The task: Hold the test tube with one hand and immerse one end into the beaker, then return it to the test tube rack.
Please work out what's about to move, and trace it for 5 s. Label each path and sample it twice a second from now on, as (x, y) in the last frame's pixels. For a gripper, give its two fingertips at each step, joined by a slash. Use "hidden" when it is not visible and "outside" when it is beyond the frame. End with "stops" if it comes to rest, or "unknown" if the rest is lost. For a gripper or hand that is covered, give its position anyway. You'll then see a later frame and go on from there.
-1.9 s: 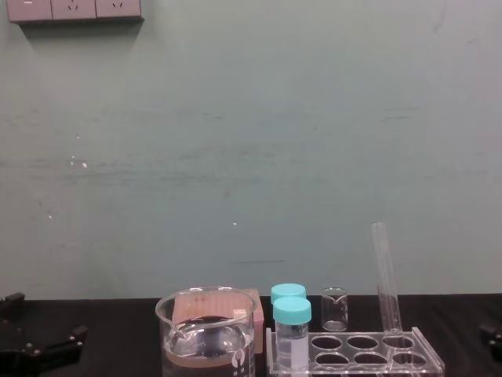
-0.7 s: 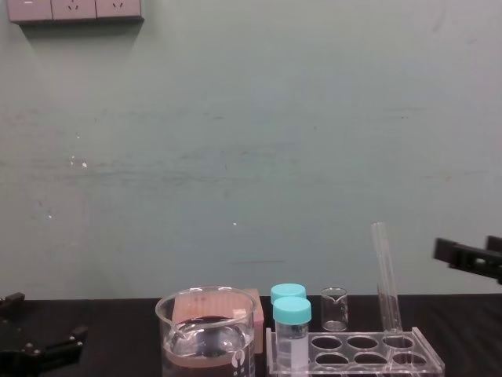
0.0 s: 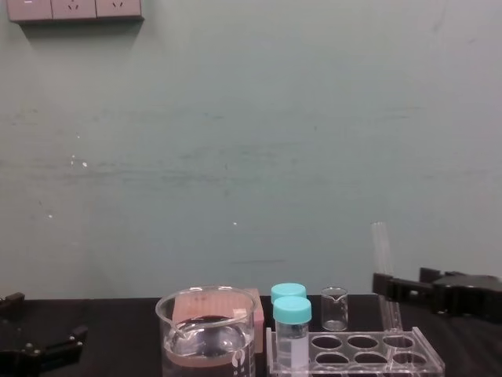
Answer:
glass test tube: (390, 309) (390, 309) (390, 309) (389, 309) (389, 309) (388, 309) (389, 307) (392, 294) (400, 266) (408, 196) (417, 161)
right gripper: (377, 283)/(424, 276) (353, 273)/(398, 265) (352, 275)/(395, 263) (357, 274)/(390, 265) (362, 274)/(385, 267) (366, 273)/(380, 269) (367, 271)/(381, 267) (371, 257)/(385, 253) (381, 229)/(396, 225) (392, 159)/(408, 154) (402, 124)/(419, 120)

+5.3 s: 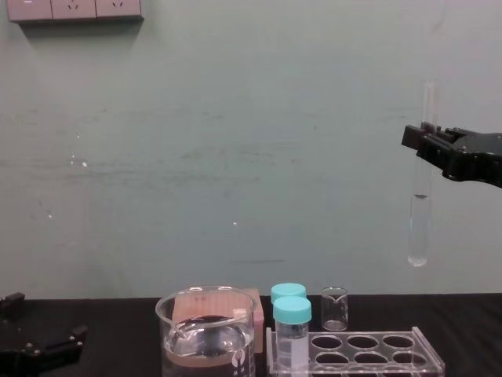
glass test tube: (424, 173) (423, 182) (422, 186) (421, 186) (399, 178) (345, 156) (285, 158) (215, 195) (207, 225) (213, 252) (218, 274)
right gripper: (408, 136)/(424, 131) (407, 143)/(423, 139) (406, 148)/(422, 143) (404, 149)/(421, 144) (382, 140)/(398, 136) (328, 118)/(345, 114) (268, 120)/(285, 115) (197, 155)/(213, 151) (187, 185)/(203, 180) (193, 213)/(208, 207) (197, 235)/(212, 228)

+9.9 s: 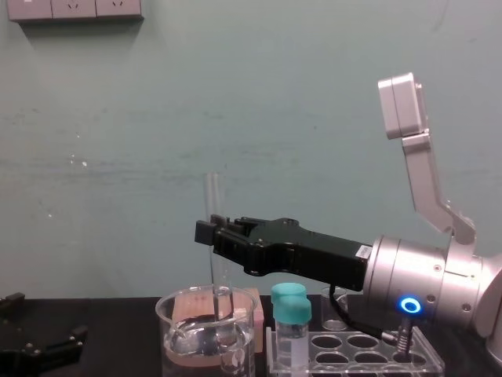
glass test tube: (221, 270) (221, 269) (218, 229) (251, 141) (355, 120) (405, 200) (412, 236) (405, 246) (401, 261) (398, 281) (399, 294)
right gripper: (200, 231)/(215, 225) (199, 230)/(215, 224) (198, 191)/(214, 186) (234, 101)/(251, 97) (340, 82)/(358, 77) (387, 161)/(403, 156) (394, 195)/(410, 190) (388, 207)/(404, 203) (384, 223)/(399, 218) (381, 243)/(397, 238) (382, 256)/(397, 252)

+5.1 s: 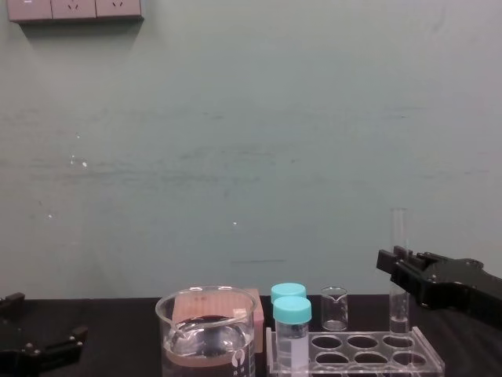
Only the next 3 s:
glass test tube: (399, 297) (397, 304) (396, 306) (391, 309) stops
right gripper: (382, 259)/(397, 254) (379, 268)/(395, 263) (378, 270)/(393, 265) (371, 273)/(397, 264) (370, 242)/(414, 229) (429, 227)/(475, 218) (460, 298)/(500, 290)

